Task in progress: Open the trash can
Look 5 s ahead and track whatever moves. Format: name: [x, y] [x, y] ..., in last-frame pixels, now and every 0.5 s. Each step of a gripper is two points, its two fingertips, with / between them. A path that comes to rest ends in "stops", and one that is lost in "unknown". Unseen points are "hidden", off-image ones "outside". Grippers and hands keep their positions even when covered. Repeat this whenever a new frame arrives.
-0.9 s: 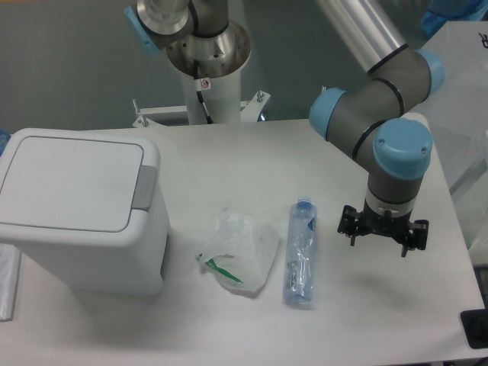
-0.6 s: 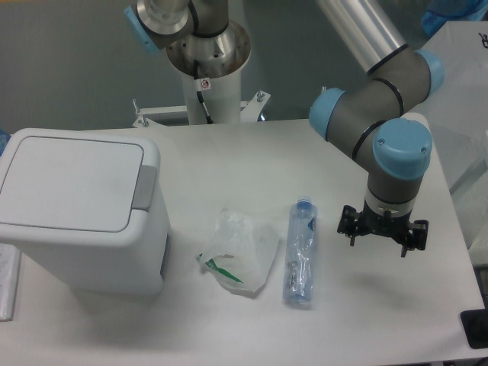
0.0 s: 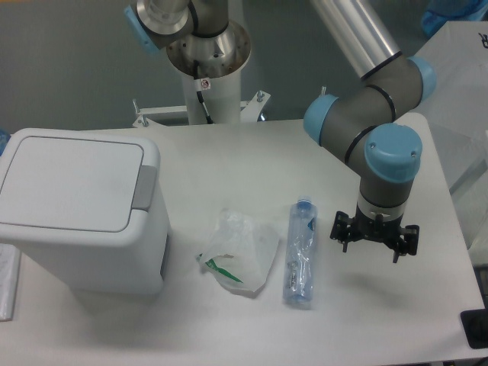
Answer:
white trash can lid: [71, 184] [71, 184] [71, 184] [71, 184] [71, 184] [71, 184] [65, 180] [41, 164] [16, 148] [11, 145] [11, 145]
gripper: [395, 257]/[349, 247] [376, 265]/[329, 261] [348, 246]/[299, 244] [290, 218]/[237, 212] [228, 199]/[175, 190] [201, 197]/[147, 186] [202, 203]/[149, 193] [204, 204]/[149, 193] [232, 201]/[176, 192] [338, 209]/[288, 200] [406, 233]/[355, 224]

